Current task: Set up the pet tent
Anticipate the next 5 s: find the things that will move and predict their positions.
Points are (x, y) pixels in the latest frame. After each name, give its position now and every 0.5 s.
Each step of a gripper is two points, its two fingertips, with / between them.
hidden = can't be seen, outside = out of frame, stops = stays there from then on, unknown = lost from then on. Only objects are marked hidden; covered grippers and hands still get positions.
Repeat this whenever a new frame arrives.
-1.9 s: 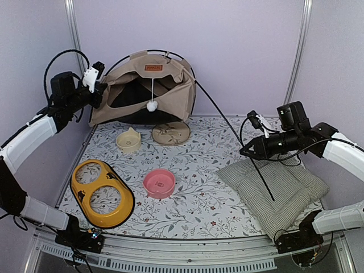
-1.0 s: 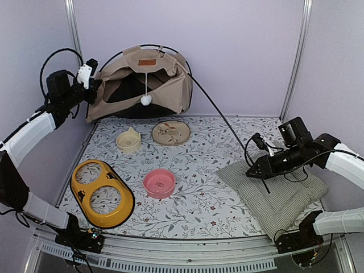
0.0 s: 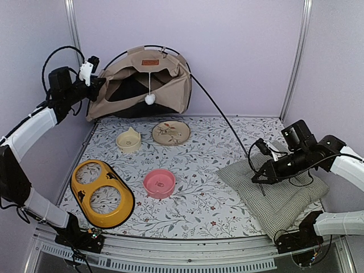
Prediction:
beige fabric pet tent: (143, 86) (148, 106) (150, 111) (150, 111) (150, 111) (152, 109) (155, 105) (159, 101) (180, 87) (196, 102) (195, 107)
thin black tent pole: (213, 102) (202, 106) (196, 109) (195, 111) (194, 111) (195, 105) (197, 89) (199, 73) (221, 61) (213, 87) (203, 92)
robot's left gripper: (103, 78)/(105, 80) (115, 70)/(127, 75) (147, 106)/(156, 108) (163, 119)/(171, 120) (168, 116)/(175, 117) (174, 114)/(174, 114) (178, 114)/(178, 114) (198, 110)/(198, 110) (220, 113)/(220, 113) (212, 153)/(212, 153) (203, 163)/(203, 163)
robot's right gripper: (253, 181)/(254, 180) (236, 172)/(237, 172) (222, 169)/(222, 169) (219, 168)/(219, 168) (219, 167)/(219, 167) (218, 168)/(219, 168) (207, 150)/(207, 150) (207, 122)/(208, 122) (230, 101)/(230, 101) (217, 129)/(218, 129) (204, 137)/(205, 137)

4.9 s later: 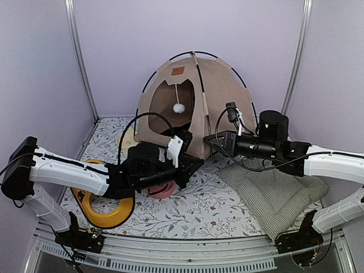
robot's right gripper: (206, 138)/(206, 138) (201, 134)/(202, 134) (200, 132)/(201, 132) (200, 132)/(201, 132) (200, 133)/(200, 133) (199, 134)/(199, 134) stops

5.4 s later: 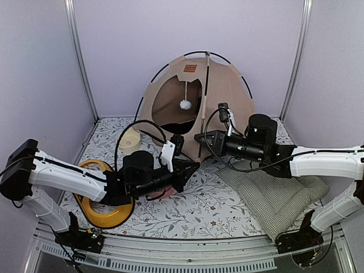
thin black tent pole: (206, 95) (209, 96) (212, 97) stops
robot's left gripper: (199, 167)/(199, 167) (198, 167)/(198, 167) (199, 167)/(199, 167) (198, 166)/(198, 166) (197, 166)/(197, 166) (196, 167)/(196, 167) (196, 169)/(200, 172) (188, 174)/(193, 177) (194, 166)/(200, 170) (197, 162)/(200, 164) (201, 165)/(201, 165)
robot's right gripper: (197, 135)/(197, 135) (197, 137)/(198, 137) (199, 137)/(199, 137) (196, 137)/(197, 137) (197, 138)/(198, 138) (196, 141)/(197, 141) (200, 143)/(200, 143) (200, 142)/(201, 142) stops

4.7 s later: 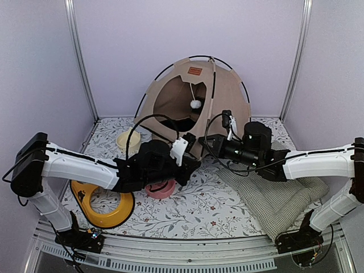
beige fabric pet tent: (197, 108) (197, 107) (197, 105) (197, 108) (199, 115) (194, 128) (194, 129) (194, 129) (195, 129) (197, 120) (191, 115)
thin black tent pole: (213, 98) (212, 97) (211, 96) (209, 99) (210, 106) (204, 118) (204, 118) (204, 118) (204, 118) (215, 100) (217, 81)
robot's left gripper: (199, 163)/(199, 163) (201, 163)/(201, 163) (197, 159)/(197, 159) (192, 146)/(197, 149) (166, 131)/(174, 132) (148, 119)/(159, 119) (134, 100)/(147, 100) (134, 90)/(150, 93) (144, 94)/(158, 99) (156, 96)/(159, 97) (169, 92)/(170, 92)
robot's right gripper: (200, 140)/(200, 140) (199, 138)/(200, 138) (198, 137)/(198, 137) (196, 144)/(197, 144) (205, 144)/(209, 144) (222, 140)/(234, 143) (227, 138)/(242, 140) (235, 128)/(251, 131) (235, 129)/(252, 133) (226, 108)/(246, 114) (254, 124)/(272, 132)

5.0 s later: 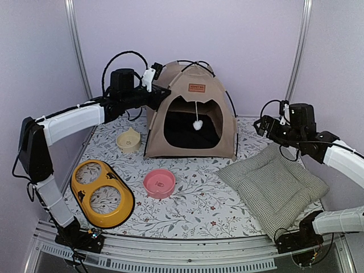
beige fabric pet tent: (191, 115) (199, 113) (205, 111) (209, 115) (217, 120) (227, 126) (230, 127) (231, 128) stops
thin black tent pole: (217, 81) (227, 81) (235, 80) (240, 83) (248, 88) (257, 94) (259, 95) stops
green checkered cushion: (274, 187) (274, 187) (273, 185) (278, 171) (278, 145) (276, 113) (261, 122) (244, 139) (241, 158) (242, 162) (238, 165)
robot's left gripper: (169, 92)/(170, 92) (177, 88)/(178, 88) (182, 88)/(183, 89) (187, 92)/(187, 92) (202, 94)/(203, 95) (209, 107)/(209, 108) (209, 109)/(209, 109) (210, 111)/(211, 111) (210, 114)/(211, 114) stops
robot's right gripper: (254, 124)/(272, 132) (260, 152)/(275, 164) (261, 155)/(272, 165) (280, 144)/(280, 145) (296, 109)/(296, 109) (286, 83)/(286, 83) (256, 81)/(256, 81) (230, 122)/(230, 122) (232, 159)/(232, 159) (236, 156)/(237, 156) (219, 144)/(232, 147)

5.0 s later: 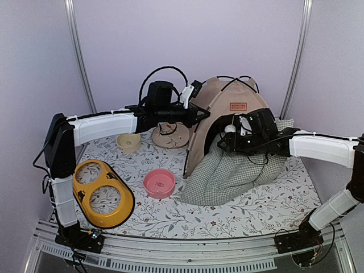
green checkered cushion: (238, 165) (237, 163) (235, 162) (231, 164) (231, 172) (234, 171) (237, 171) (239, 171) (235, 167) (238, 154) (241, 155)
robot's left gripper: (209, 114)/(209, 115) (207, 113)/(207, 113) (207, 113)/(207, 113) (211, 114)/(211, 114) (214, 115)/(214, 115) (212, 112)/(213, 112) (213, 113)/(213, 113) (214, 114)/(214, 114) (215, 115)/(216, 115) (217, 118)/(217, 118) (217, 118)/(217, 118)
robot's right gripper: (219, 144)/(232, 147) (241, 123)/(258, 128) (270, 138)/(289, 145) (255, 145)/(259, 146) (248, 151)/(254, 152) (245, 141)/(264, 142) (248, 138)/(269, 139) (238, 166)/(259, 165) (240, 165)/(241, 165) (247, 144)/(248, 144) (234, 149)/(246, 149)

